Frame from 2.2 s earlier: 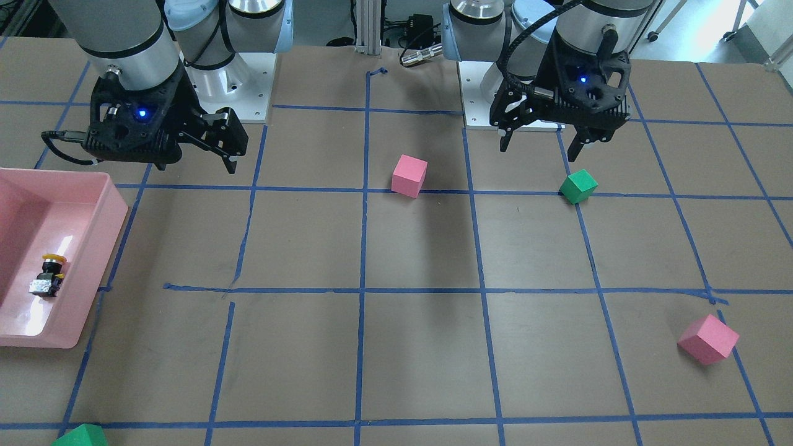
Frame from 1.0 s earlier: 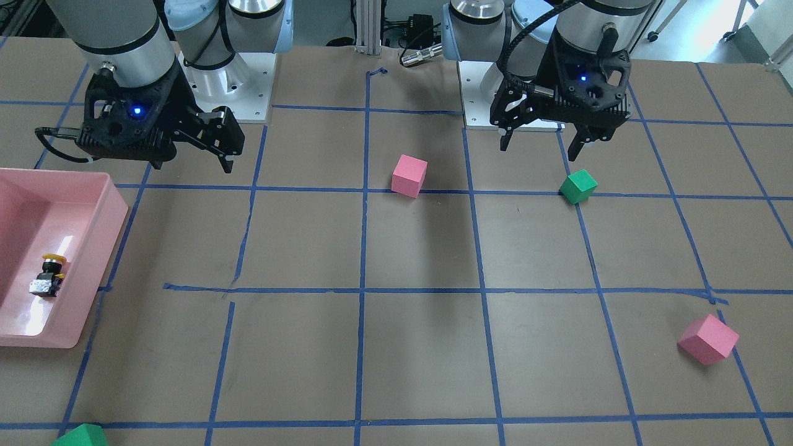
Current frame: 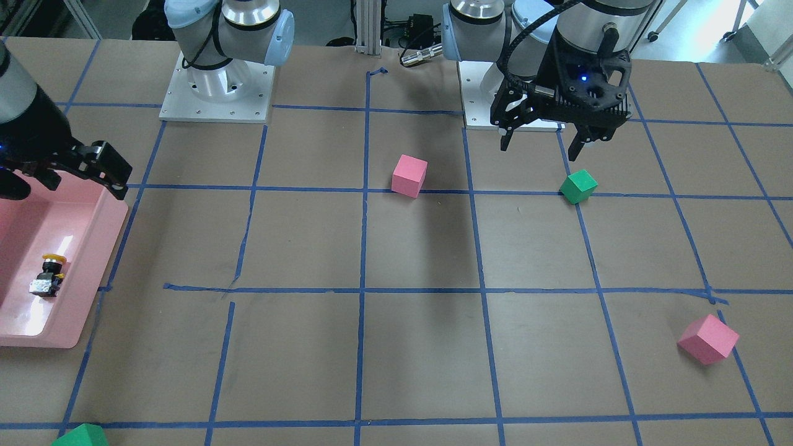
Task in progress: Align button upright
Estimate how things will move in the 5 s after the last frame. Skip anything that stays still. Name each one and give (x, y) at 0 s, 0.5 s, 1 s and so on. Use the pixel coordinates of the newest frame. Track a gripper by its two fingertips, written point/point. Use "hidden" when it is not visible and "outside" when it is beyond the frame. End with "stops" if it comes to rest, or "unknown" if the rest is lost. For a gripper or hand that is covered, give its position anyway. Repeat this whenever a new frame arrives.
robot's right gripper: (138, 181)/(81, 171) (72, 218)/(22, 206) (61, 233)/(15, 221) (67, 239)/(22, 228) (85, 225)/(43, 215) (86, 221)/(44, 212) (93, 217)/(53, 209) (91, 216)/(56, 209) (85, 216)/(43, 211) (80, 216)/(36, 217) (81, 215)/(37, 217)

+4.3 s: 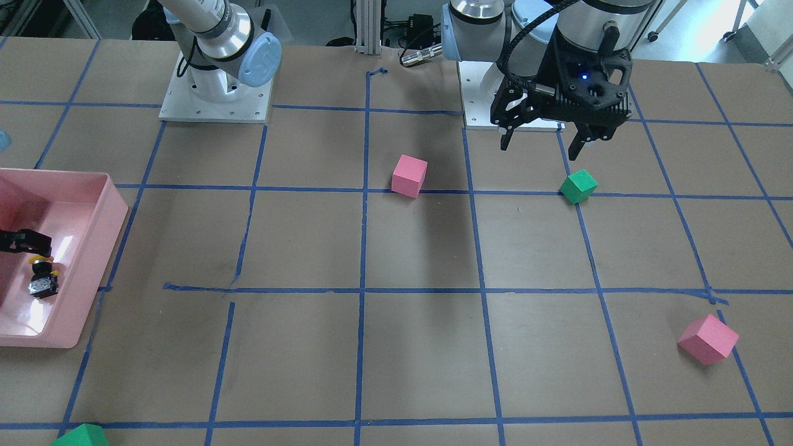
robot's right gripper: (81, 215)/(37, 215) (81, 216)/(37, 217) (78, 215)/(34, 219) (70, 225)/(25, 226) (69, 238)/(25, 234) (70, 236)/(26, 235) (66, 236)/(19, 247) (65, 238)/(18, 254) (65, 239)/(18, 254) (79, 247)/(33, 256) (85, 249)/(39, 257)

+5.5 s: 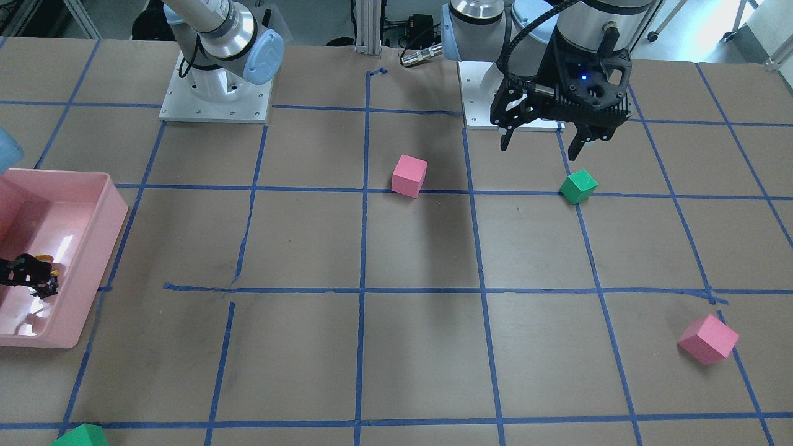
yellow-capped black push button: (43, 276) (43, 276) (43, 276) (43, 276) (43, 276) (43, 276) (43, 276) (33, 273) (17, 268) (17, 267) (99, 286)
robot's right gripper: (82, 252)/(35, 260) (86, 244)/(39, 251) (93, 227)/(49, 234) (93, 223)/(49, 230) (94, 222)/(49, 230) (98, 224)/(54, 232) (100, 225)/(61, 232) (85, 225)/(67, 227) (71, 216)/(51, 218) (46, 218)/(22, 219) (129, 241)/(106, 241)

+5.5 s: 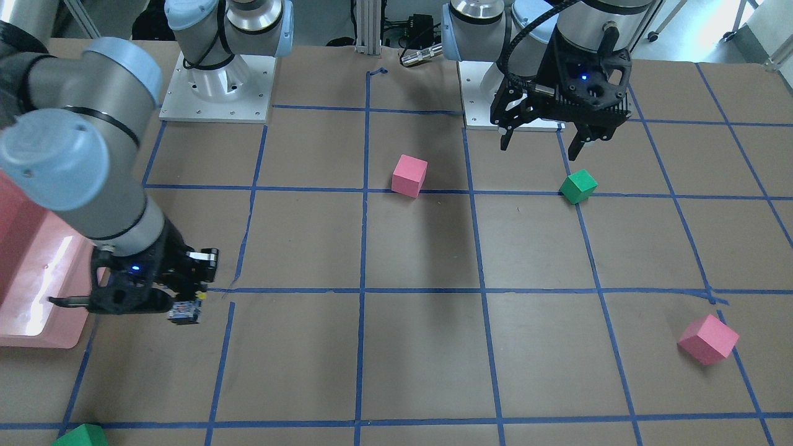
yellow-capped black push button: (186, 306) (251, 296) (316, 286) (380, 275) stops
robot's left gripper: (572, 147)/(509, 138) (572, 147)/(509, 138) (570, 147)/(508, 137) (567, 145)/(505, 136) (556, 146)/(497, 140) (520, 167)/(464, 163) (468, 192)/(419, 188) (436, 207)/(392, 202) (421, 225)/(380, 220) (410, 240)/(374, 234) (399, 240)/(378, 237)
robot's right gripper: (272, 266)/(251, 266) (331, 270)/(313, 270) (362, 275)/(357, 276) (373, 269)/(372, 269) (351, 258)/(326, 260) (290, 241)/(239, 243) (249, 212)/(192, 215) (206, 201)/(146, 205) (209, 173)/(148, 178) (193, 162)/(128, 164) (203, 156)/(138, 158)

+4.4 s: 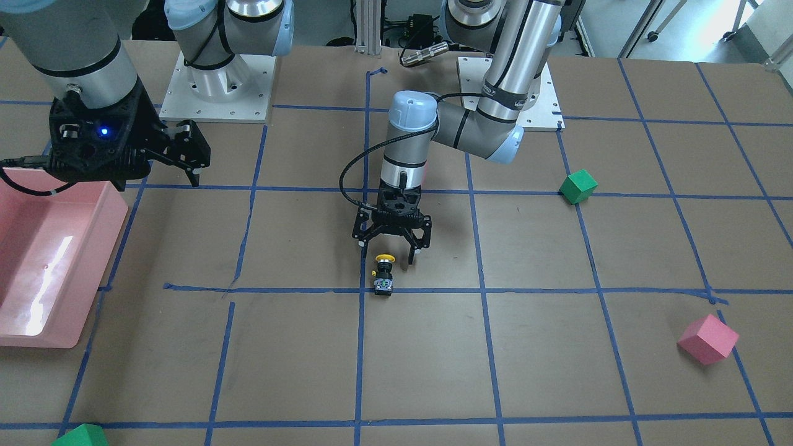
yellow-capped black push button: (383, 275) (382, 273) (381, 272) (374, 259) (365, 243) (360, 238) (362, 259) (364, 278) (365, 281) stops
robot's left gripper: (412, 238)/(374, 232) (402, 240)/(376, 236) (396, 239)/(379, 236) (399, 236)/(380, 235) (394, 204)/(376, 211) (363, 203)/(352, 218) (368, 229)/(360, 246) (370, 239)/(362, 254) (373, 240)/(363, 258) (402, 242)/(377, 275) (443, 235)/(402, 257)
robot's right gripper: (194, 163)/(130, 165) (200, 157)/(135, 158) (209, 154)/(145, 157) (208, 152)/(144, 155) (209, 141)/(146, 144) (211, 141)/(148, 144) stops

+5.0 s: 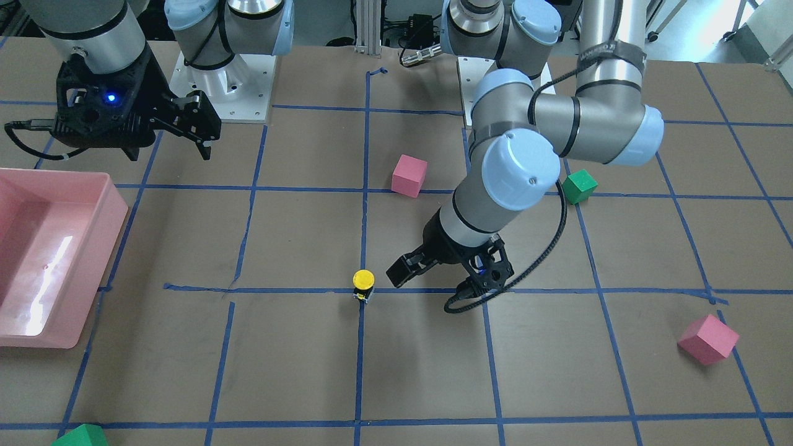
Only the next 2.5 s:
robot's left gripper: (440, 236)/(401, 259) (486, 205)/(432, 211) (525, 183)/(463, 183) (555, 181)/(492, 184) (571, 182)/(508, 185) (579, 183)/(516, 186)

